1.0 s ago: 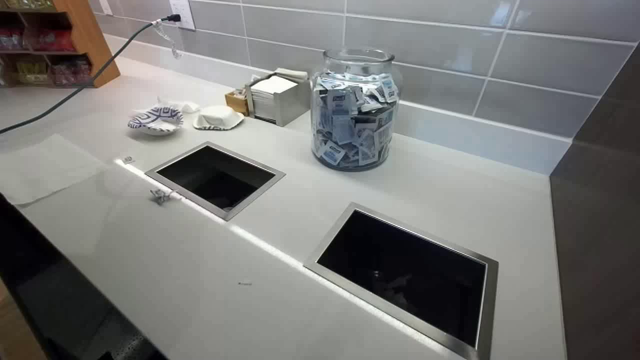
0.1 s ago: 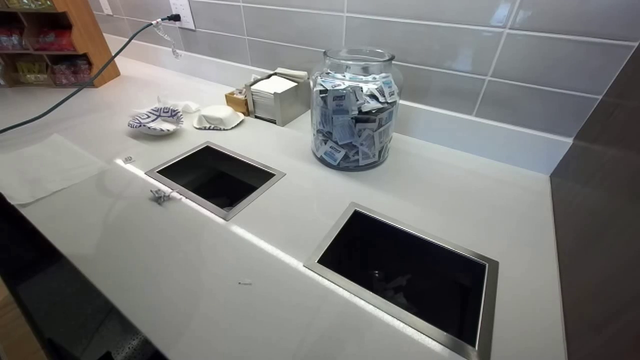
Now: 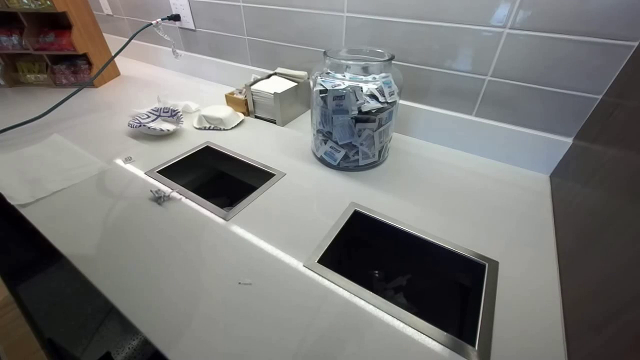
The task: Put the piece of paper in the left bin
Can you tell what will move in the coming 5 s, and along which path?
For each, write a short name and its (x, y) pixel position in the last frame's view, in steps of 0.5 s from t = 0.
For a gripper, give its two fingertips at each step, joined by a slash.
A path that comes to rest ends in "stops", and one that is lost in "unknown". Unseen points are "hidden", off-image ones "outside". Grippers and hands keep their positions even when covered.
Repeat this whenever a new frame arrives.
gripper: outside outside/(5, 79) outside/(5, 94) (3, 116)/(28, 109) (73, 131)/(83, 122) (99, 125)/(105, 113) (119, 150)/(129, 133) (143, 176)/(148, 155) (138, 199)/(144, 176) (152, 201)/(155, 179) (156, 204)/(158, 182)

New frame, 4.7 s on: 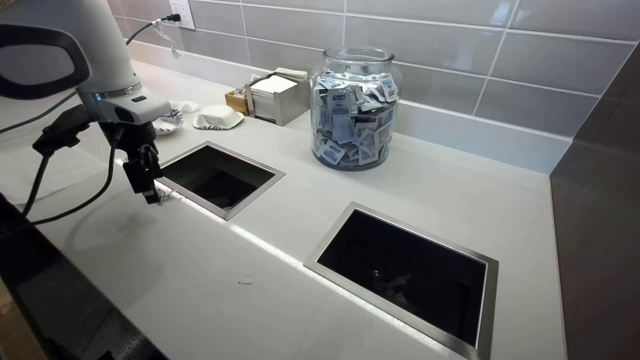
crumpled piece of paper: (162, 196) (163, 195) (163, 194) (164, 193) (164, 193) (163, 194) (164, 194) (165, 193) (167, 192) (176, 170) (205, 181)
gripper: (156, 201)/(158, 179) (156, 206)/(159, 185) (159, 204)/(160, 195) (159, 200)/(159, 199) (157, 200)/(158, 188) (156, 193)/(158, 172) (154, 198)/(157, 177) (156, 201)/(158, 189) (159, 197)/(159, 195) (168, 177)/(168, 176) (187, 145)/(187, 144)

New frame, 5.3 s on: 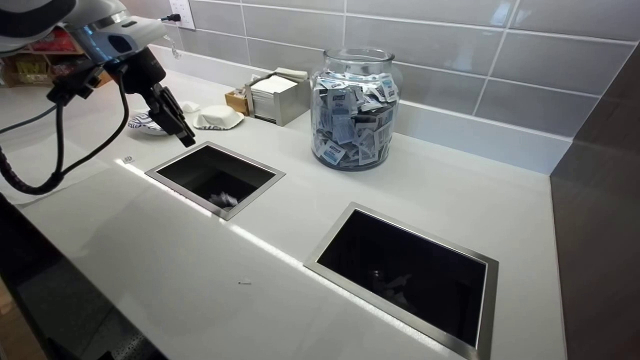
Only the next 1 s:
gripper: (192, 145)/(191, 139) (191, 144)/(189, 129) (163, 126)/(170, 112)

